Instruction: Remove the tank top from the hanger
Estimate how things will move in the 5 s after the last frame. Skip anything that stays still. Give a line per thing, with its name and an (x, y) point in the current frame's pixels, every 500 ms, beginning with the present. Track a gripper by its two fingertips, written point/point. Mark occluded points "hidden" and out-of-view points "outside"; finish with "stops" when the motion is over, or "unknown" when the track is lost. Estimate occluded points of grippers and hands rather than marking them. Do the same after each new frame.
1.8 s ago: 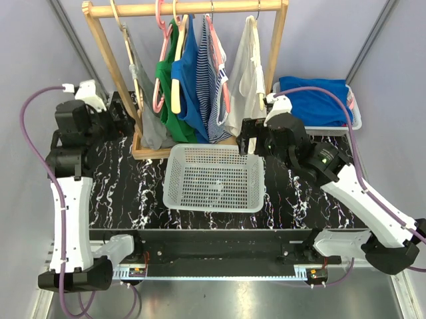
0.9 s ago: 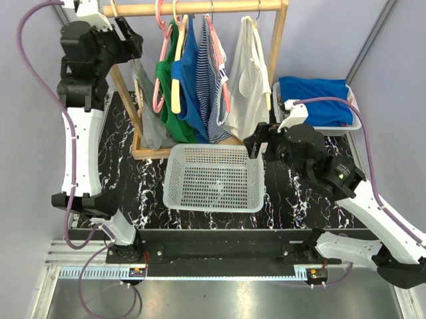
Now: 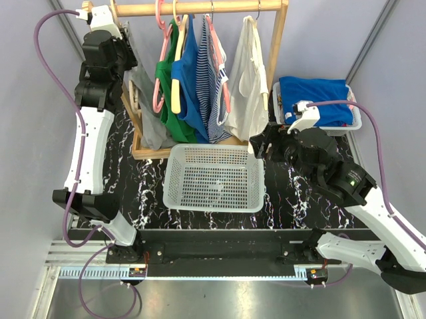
grey tank top: (148, 105) (147, 103) (145, 101) (142, 109) (139, 117) (124, 109) (115, 106) (151, 115) (187, 108) (199, 142) (203, 161)
beige wooden hanger: (128, 62) (126, 61) (124, 58) (118, 74) (116, 89) (81, 73) (39, 41) (81, 32) (142, 45) (186, 94) (197, 126)
robot's left gripper: (119, 51)/(128, 49) (125, 56)/(126, 56) (122, 52)/(123, 52) (115, 64)/(116, 64) (113, 104)/(114, 104) (73, 88)/(74, 88) (14, 68)/(16, 68) (78, 39)/(80, 40) (123, 47)/(125, 49) (159, 104)/(160, 105) (181, 133)/(181, 134)
robot's right gripper: (252, 139)/(274, 139) (256, 138)/(278, 138) (255, 142)/(277, 142) (254, 141)/(276, 141) (256, 140)/(278, 140) (256, 139)/(278, 138) (260, 140)/(282, 138) (265, 141)/(286, 139) (266, 140)/(287, 139) (264, 135)/(285, 130) (240, 133)/(260, 124)

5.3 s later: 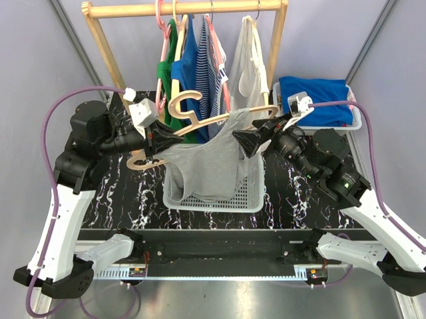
grey tank top: (207, 165) (207, 165) (207, 166) (207, 167) (207, 168) (207, 168) (206, 169) (206, 168) (216, 162) (228, 159) (226, 161)
beige wooden hanger: (200, 134) (202, 134) (203, 136) (199, 138) (199, 139) (198, 139) (198, 139) (198, 139) (200, 141) (202, 143) (202, 144)
robot's left gripper: (184, 137)/(184, 137) (184, 137)/(185, 138) (185, 138)/(185, 139) (183, 142)/(183, 143) (183, 142)/(183, 143) (182, 143)/(183, 144) (182, 143)/(183, 144) (183, 142)/(183, 143) (183, 144)/(183, 145) (184, 144)/(184, 145) (183, 149)/(183, 150)
robot's right gripper: (234, 131)/(253, 122) (226, 129)/(243, 121) (227, 127)/(236, 122) (249, 123)/(252, 122) (246, 128)/(260, 122) (225, 141)/(239, 134) (217, 141)/(228, 134) (221, 134)/(222, 133) (261, 118)/(261, 118) (287, 124)/(287, 124) (299, 118)/(299, 118)

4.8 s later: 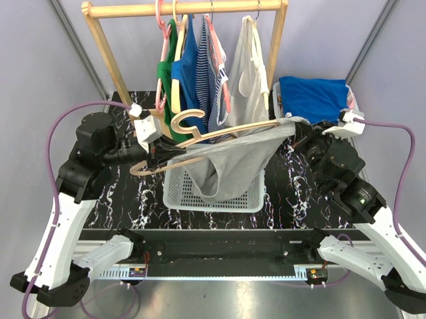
grey tank top: (231, 159) (220, 165) (209, 173) (204, 178) (204, 181) (206, 180) (206, 180) (205, 181) (206, 181) (207, 183) (207, 185)
beige wooden hanger: (203, 144) (200, 143) (203, 134) (209, 132) (216, 131) (220, 130) (218, 128) (220, 133) (223, 131) (224, 143) (225, 153)
robot's left gripper: (184, 148)/(185, 149) (181, 148)/(181, 149) (184, 138)/(185, 139) (189, 139)/(190, 140) (200, 135)/(200, 136) (206, 135)/(206, 136) (204, 128)/(205, 129) (202, 139)/(203, 140) (208, 137)/(208, 138) (209, 146)/(209, 147) (210, 158)/(210, 159)
robot's right gripper: (301, 121)/(301, 121) (288, 126)/(288, 126) (260, 140)/(279, 140) (249, 134)/(270, 128) (235, 135)/(251, 124) (219, 130)/(231, 119) (217, 142)/(225, 129) (233, 141)/(243, 123) (215, 138)/(229, 124) (231, 149)/(243, 129) (227, 154)/(237, 134)

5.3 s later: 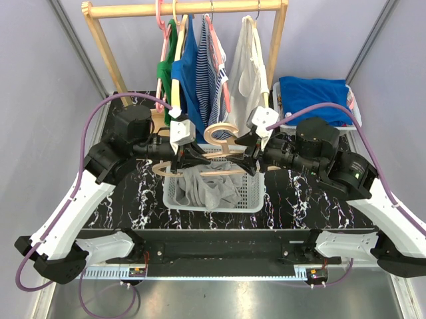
beige wooden hanger: (226, 159) (227, 164) (235, 168) (250, 166) (256, 166) (254, 166) (254, 168) (253, 170) (254, 170) (263, 170) (272, 171)
robot's left gripper: (211, 160)/(211, 161) (210, 161)/(210, 162) (211, 156)/(211, 162) (209, 142)/(211, 156) (210, 146)/(210, 148) (206, 134)/(209, 153) (205, 139)/(208, 152) (205, 143)/(206, 145) (205, 142)/(205, 144) (194, 138)/(195, 140) (186, 140)/(188, 144)
robot's right gripper: (227, 157)/(235, 141) (230, 156)/(234, 147) (235, 156)/(235, 156) (259, 155)/(259, 155) (260, 155)/(260, 155) (259, 155)/(259, 155) (257, 157)/(257, 157) (258, 159)/(258, 159) (259, 159)/(259, 159) (265, 159)/(265, 159) (274, 159)/(274, 159)

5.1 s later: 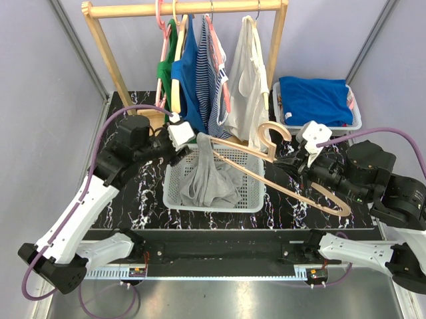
beige wooden hanger: (274, 171) (272, 171) (274, 172) (277, 172) (268, 171) (254, 170) (236, 168) (226, 167) (206, 161) (157, 146) (121, 127)
robot's left gripper: (185, 135)/(192, 151) (195, 139)/(205, 158) (199, 144)/(200, 145) (187, 134)/(187, 134) (197, 135)/(208, 158) (204, 130)/(207, 162) (210, 146)/(209, 167) (210, 157)/(210, 161) (202, 159)/(202, 160) (145, 162)/(145, 163) (86, 135)/(87, 135)
robot's right gripper: (275, 159)/(275, 159) (272, 159)/(272, 159) (272, 159)/(272, 159) (276, 160)/(276, 160) (281, 159)/(281, 159) (259, 160)/(259, 160) (236, 159)/(236, 159) (225, 155)/(225, 155) (222, 160)/(229, 141) (249, 138)/(266, 116) (246, 136)/(263, 115)

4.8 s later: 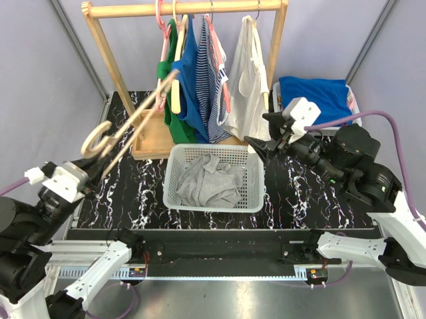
beige wooden hanger: (123, 136) (119, 117) (125, 91) (128, 67) (126, 53) (127, 54) (129, 56) (129, 61) stops
robot's left gripper: (110, 149)/(111, 150) (99, 125)/(100, 126) (121, 89)/(122, 89) (125, 59)/(126, 59) (122, 46)/(123, 46) (122, 48)/(123, 48) (123, 49)/(124, 49) (106, 66)/(135, 69) (122, 47)/(155, 60) (153, 43)/(180, 51) (152, 41)/(177, 47)
robot's right gripper: (245, 136)/(262, 115) (252, 136)/(269, 116) (276, 136)/(295, 117) (267, 141)/(283, 123) (264, 144)/(280, 126) (266, 144)/(282, 127) (267, 145)/(282, 129) (264, 144)/(280, 128) (252, 144)/(267, 130) (243, 150)/(257, 138) (246, 152)/(261, 139)

